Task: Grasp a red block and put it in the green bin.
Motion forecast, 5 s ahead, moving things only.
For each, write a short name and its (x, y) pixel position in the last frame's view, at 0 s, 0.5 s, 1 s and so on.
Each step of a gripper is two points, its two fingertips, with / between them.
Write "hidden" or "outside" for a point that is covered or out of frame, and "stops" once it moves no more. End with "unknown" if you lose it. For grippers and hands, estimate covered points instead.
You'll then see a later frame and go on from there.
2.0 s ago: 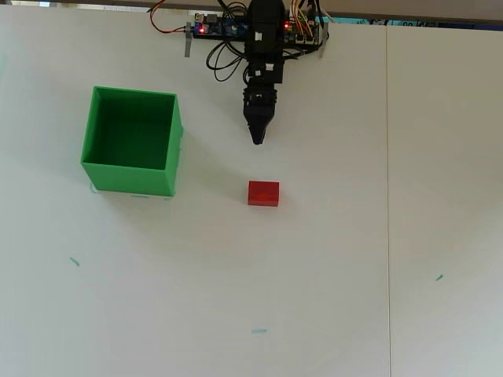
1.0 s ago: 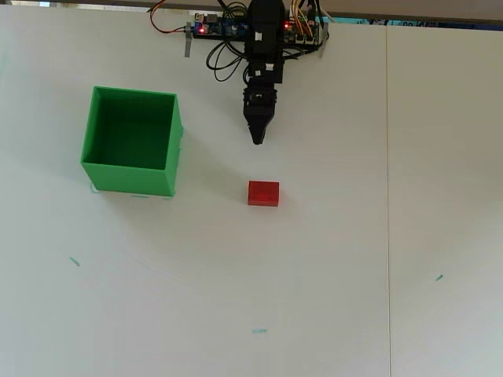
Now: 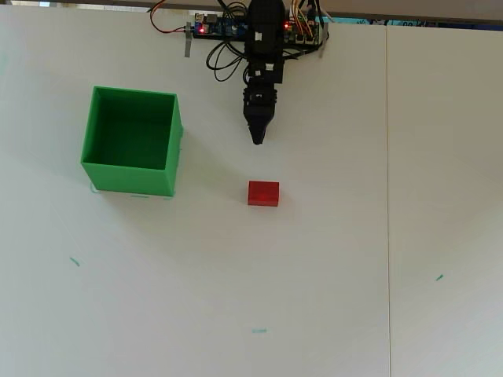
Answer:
black gripper: (258, 144)/(258, 141) (258, 144)/(258, 141) (265, 146)/(265, 143) (276, 155)/(276, 151) (266, 167)/(266, 163) (255, 178)/(255, 173) (246, 173)/(248, 163) (251, 196)/(253, 178) (271, 206)/(270, 182) (273, 211)/(271, 184) (274, 214)/(272, 186)

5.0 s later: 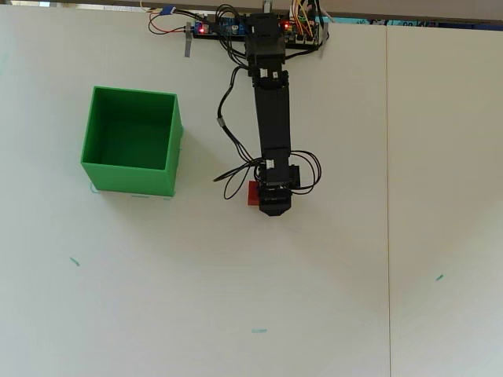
red block: (263, 193) (247, 203) (226, 163) (176, 147) (127, 130) (147, 164) stops
black gripper: (274, 214)/(272, 186) (251, 217)/(252, 196) (225, 170)/(228, 156) (170, 143)/(180, 134) (116, 116)/(132, 112) (110, 115)/(127, 111) (186, 100)/(197, 97) (247, 118)/(259, 105) (249, 131)/(259, 116) (250, 142)/(260, 128) (252, 144)/(261, 137)

